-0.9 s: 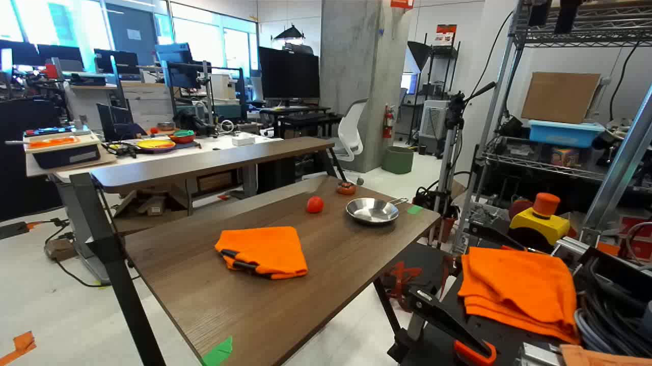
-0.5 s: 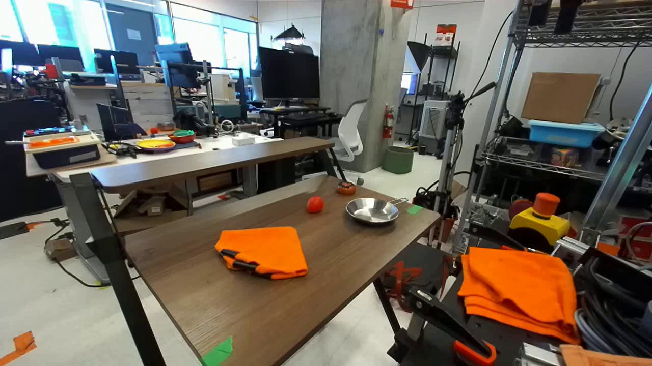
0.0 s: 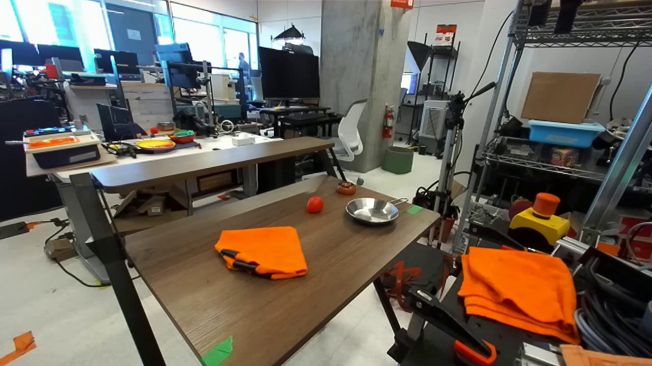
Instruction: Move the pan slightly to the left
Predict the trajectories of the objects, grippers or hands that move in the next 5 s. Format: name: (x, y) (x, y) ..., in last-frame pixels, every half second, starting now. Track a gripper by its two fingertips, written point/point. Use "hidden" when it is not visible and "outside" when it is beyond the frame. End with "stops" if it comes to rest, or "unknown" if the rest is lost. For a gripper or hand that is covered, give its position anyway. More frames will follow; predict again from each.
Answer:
small silver pan: (372, 210) (372, 210) (372, 210) (372, 210) (372, 210) (372, 210) (372, 210) (372, 210) (371, 210) (357, 203) (357, 217)
robot gripper: (536, 24)/(561, 33) (525, 30)/(554, 36) (459, 58)/(494, 60) (420, 99)/(456, 98) (381, 140)/(418, 136) (344, 180)/(382, 173) (336, 199)/(371, 192) (339, 210)/(367, 207) (344, 212)/(355, 209) (335, 195)/(339, 193) (331, 206)/(335, 204)

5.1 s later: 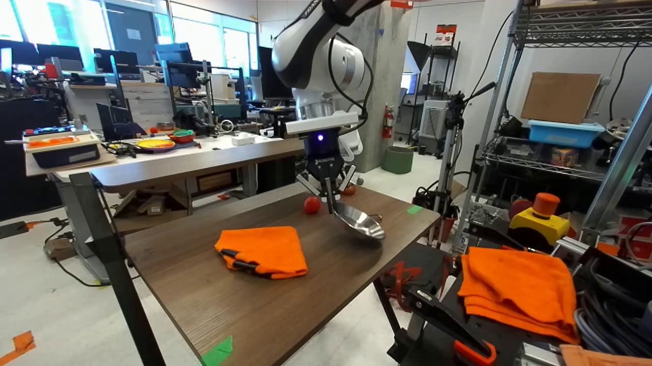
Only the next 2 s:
small silver pan: (359, 222) (364, 225) (367, 230) (370, 238) (371, 240)
robot gripper: (330, 211)/(335, 209) (334, 215)/(339, 212) (332, 216)/(349, 211) (328, 216)/(361, 208) (321, 171)/(363, 166)

